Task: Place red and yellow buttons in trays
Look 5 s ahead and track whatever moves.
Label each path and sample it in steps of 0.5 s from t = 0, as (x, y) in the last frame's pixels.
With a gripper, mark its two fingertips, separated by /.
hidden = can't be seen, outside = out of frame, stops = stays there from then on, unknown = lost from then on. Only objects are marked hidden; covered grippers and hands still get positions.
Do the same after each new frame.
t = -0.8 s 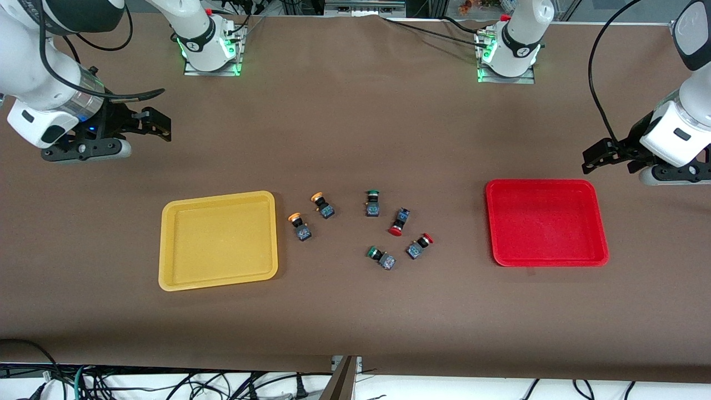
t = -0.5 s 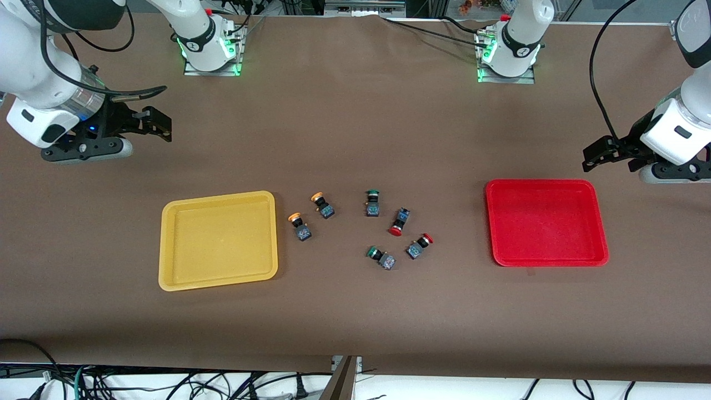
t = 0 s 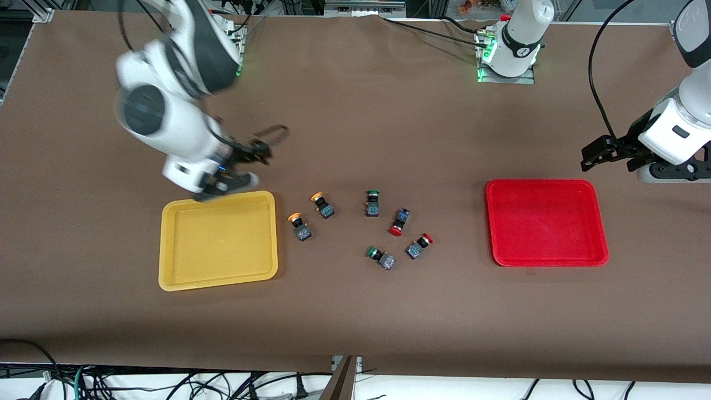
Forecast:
yellow push button: (323, 206) hidden hidden hidden hidden (218, 249) (218, 249) (218, 249) hidden hidden (218, 249)
yellow push button: (300, 227) (300, 227) (300, 227) (300, 227) (300, 227) (300, 227) hidden hidden hidden hidden (241, 240)
red push button: (419, 246) (419, 246) (419, 246) (419, 246) (419, 246) hidden hidden hidden hidden hidden (528, 223)
robot's left gripper: (583, 167)/(626, 167) (574, 168)/(616, 169) (530, 181)/(568, 184) (453, 229)/(486, 239) (414, 243)/(444, 254) (403, 240)/(428, 252) (412, 246)/(424, 251) (475, 223)/(487, 229) (526, 219)/(538, 226) (494, 212)/(524, 226) (407, 212)/(438, 215)
robot's right gripper: (229, 173)/(264, 162) (311, 210)/(338, 200) (315, 215)/(335, 207) (310, 211)/(322, 206) (222, 246)/(236, 239) (240, 237)/(270, 226) (292, 228)/(320, 219) (296, 229)/(313, 225) (258, 226)/(271, 221) (228, 234)/(254, 228) (176, 190)/(216, 182)

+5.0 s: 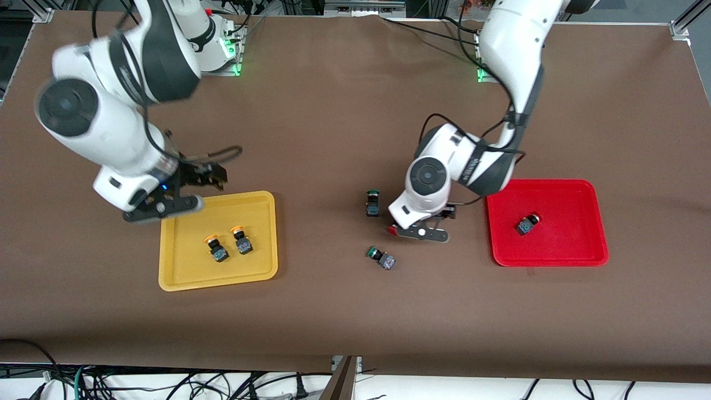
red push button: (399, 221) hidden hidden hidden hidden hidden (560, 221) stops
robot's left gripper: (411, 211)/(442, 215) (395, 214)/(424, 215) (398, 222)/(418, 223) (409, 225)/(419, 225) (506, 221)/(517, 226) (568, 219)/(577, 225) (559, 220)/(576, 232) (570, 198)/(601, 223) (585, 167)/(629, 184) (610, 172)/(658, 174) (608, 159)/(654, 160)
robot's right gripper: (179, 195)/(219, 187) (134, 136)/(178, 129) (128, 134)/(170, 129) (121, 136)/(164, 131) (113, 139)/(158, 134) (112, 141)/(158, 137) (115, 146)/(160, 139) (122, 150)/(166, 143) (133, 146)/(174, 139) stops

